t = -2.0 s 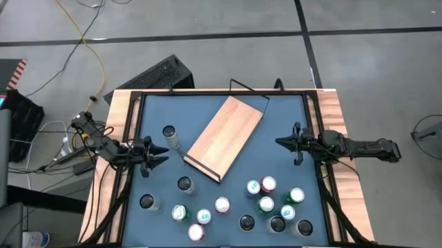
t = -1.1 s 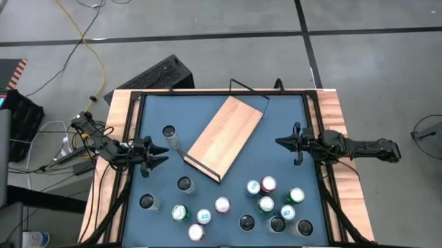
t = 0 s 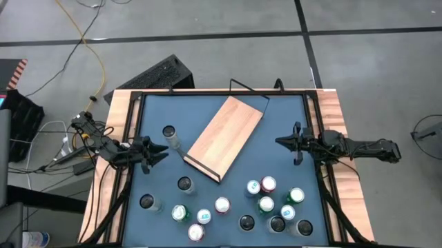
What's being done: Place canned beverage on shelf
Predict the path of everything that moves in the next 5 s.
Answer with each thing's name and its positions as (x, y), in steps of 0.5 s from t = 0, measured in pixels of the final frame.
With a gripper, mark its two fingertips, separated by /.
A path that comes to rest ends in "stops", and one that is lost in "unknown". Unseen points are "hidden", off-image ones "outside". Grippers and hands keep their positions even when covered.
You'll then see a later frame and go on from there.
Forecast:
silver beverage can: (252, 189) (252, 189) (252, 189) (252, 189) (252, 189) (252, 189) (252, 189) (252, 189) (252, 187) (251, 185) (242, 157)
robot's left gripper: (168, 148)/(168, 154) (168, 148)/(168, 152) (166, 142)/(166, 144) (152, 123)/(148, 125) (138, 107)/(133, 109) (139, 107)/(136, 111) (143, 112)/(141, 117) (144, 114)/(143, 119) (146, 116)/(145, 121) stops
robot's right gripper: (276, 140)/(276, 140) (281, 130)/(281, 130) (281, 131)/(281, 131) (288, 135)/(288, 135) (276, 141)/(276, 141) (266, 156)/(266, 156) (261, 181)/(257, 167) (253, 197)/(250, 179) (250, 194)/(248, 180) (250, 189)/(248, 179) (243, 155)/(240, 146)

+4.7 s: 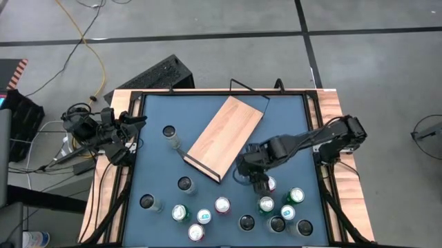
silver beverage can: (251, 185) (240, 147) (235, 121) (233, 108) (235, 108) (237, 107) (236, 105) stops
robot's right gripper: (249, 178)/(247, 168) (240, 136)/(237, 126) (235, 114)/(231, 106) (236, 111)/(232, 103) (239, 112)/(235, 105) (239, 111)/(235, 100) (233, 104)/(233, 92) (232, 95)/(241, 87) (232, 97)/(243, 92) (229, 101)/(240, 97) (231, 101)/(238, 98)

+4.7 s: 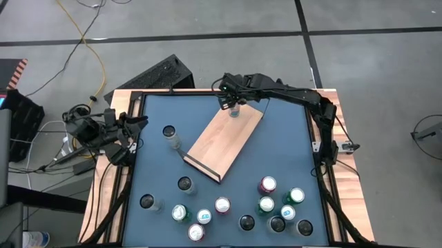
robot's right gripper: (229, 100)/(240, 97) (231, 101)/(237, 97) (232, 101)/(235, 94) (235, 101)/(235, 93) (236, 105)/(235, 95) (235, 103)/(234, 93) (238, 98)/(237, 87) (232, 99)/(237, 89) (229, 92)/(238, 85) (226, 94)/(239, 85) (224, 97)/(237, 89)

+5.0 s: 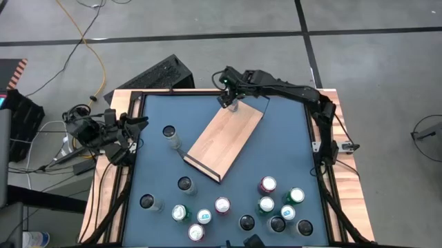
robot's right gripper: (224, 97)/(237, 89) (226, 99)/(237, 91) (230, 101)/(235, 96) (231, 106)/(240, 97) (225, 104)/(236, 95) (226, 103)/(236, 94) (230, 102)/(235, 96) (228, 104)/(236, 94) (226, 101)/(235, 91) (227, 99)/(234, 91) (222, 97)/(229, 88)

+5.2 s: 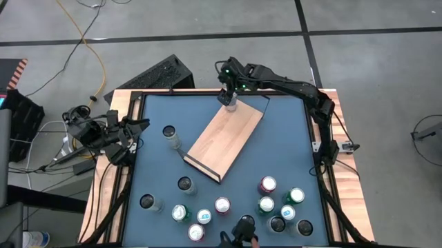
robot's right gripper: (220, 93)/(227, 84) (229, 82)/(232, 77) (227, 103)/(227, 103) (227, 97)/(227, 97) (224, 101)/(224, 101) (228, 106)/(228, 106) (231, 99)/(231, 99) (234, 104)/(234, 104) (264, 156)/(264, 154) (270, 208)/(275, 191) (291, 218)/(292, 199)

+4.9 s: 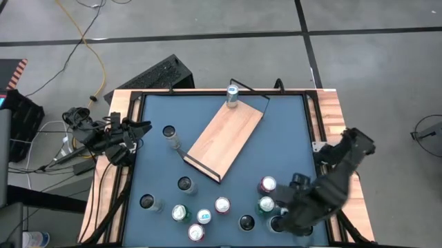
silver beverage can: (286, 214) (286, 214) (286, 214) hidden hidden hidden hidden hidden (286, 192) (276, 151) (257, 122)
green soda can: hidden (294, 197) hidden hidden hidden hidden (294, 196) hidden hidden (300, 189) (300, 189)
robot's right gripper: (285, 215)/(289, 197) (298, 213)/(296, 196) (294, 212)/(289, 195) (286, 219)/(283, 202) (286, 220)/(283, 203) (288, 218)/(285, 201) (287, 223)/(283, 206) (288, 216)/(286, 205) (292, 195)/(290, 184) (284, 153)/(281, 143) (263, 120)/(257, 112)

